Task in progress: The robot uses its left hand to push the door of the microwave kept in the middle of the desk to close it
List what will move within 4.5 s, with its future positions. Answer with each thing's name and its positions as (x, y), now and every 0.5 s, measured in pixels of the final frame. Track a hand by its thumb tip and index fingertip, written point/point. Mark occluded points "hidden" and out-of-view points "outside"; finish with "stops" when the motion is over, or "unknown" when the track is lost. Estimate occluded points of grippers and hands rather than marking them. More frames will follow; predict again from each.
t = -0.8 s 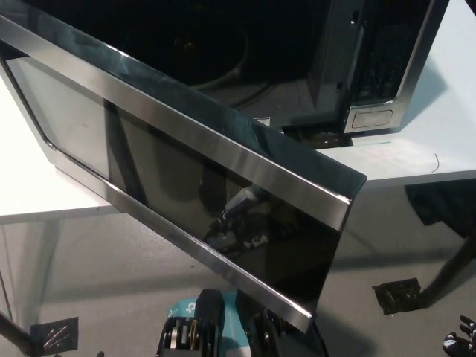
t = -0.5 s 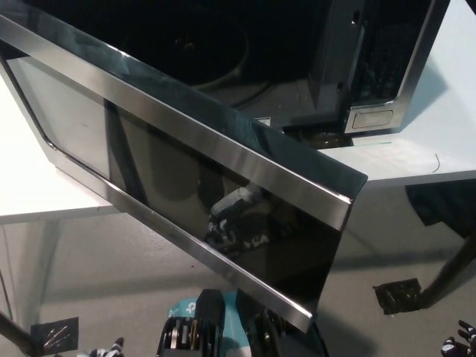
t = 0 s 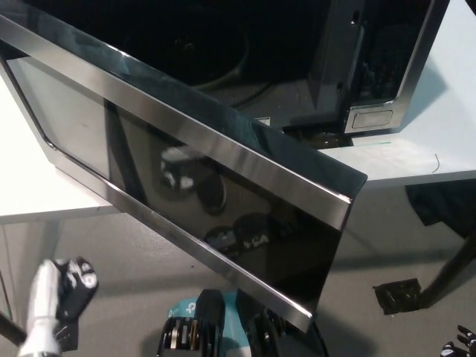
steel and black glass microwave door: (176, 158) (176, 158) (176, 158) (184, 138) (193, 100) (192, 68) (185, 69) stops
left robot hand: (80, 259)/(63, 264) (49, 164)/(34, 171) (251, 205)/(229, 203) (340, 211)/(314, 201) (329, 180)/(304, 139) (302, 110)/(275, 57) (310, 104)/(284, 49) (297, 114)/(265, 67) (195, 158)/(168, 133) (84, 191)/(77, 183)
right robot hand: (449, 343)/(457, 336) (450, 345)/(457, 339) (458, 341)/(466, 334) (462, 339)/(469, 332) (457, 342)/(465, 334) (451, 350)/(458, 343) (451, 354)/(459, 351) (451, 356)/(458, 355) (453, 356)/(460, 352) (457, 356)/(464, 348)

